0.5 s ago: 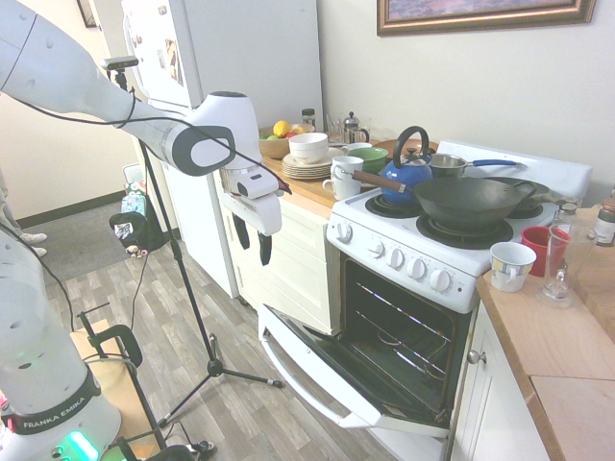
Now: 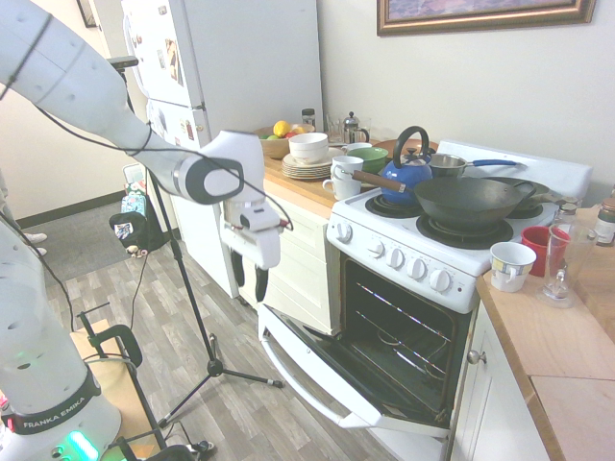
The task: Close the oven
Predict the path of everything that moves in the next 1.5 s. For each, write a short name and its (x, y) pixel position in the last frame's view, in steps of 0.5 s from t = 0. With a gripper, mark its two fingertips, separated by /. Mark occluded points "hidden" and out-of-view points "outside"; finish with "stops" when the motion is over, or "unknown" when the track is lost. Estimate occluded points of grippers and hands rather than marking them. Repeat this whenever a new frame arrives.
gripper: (184, 324)/(160, 304) (160, 403)/(138, 380) (180, 424)/(160, 399) (214, 392)/(195, 371)

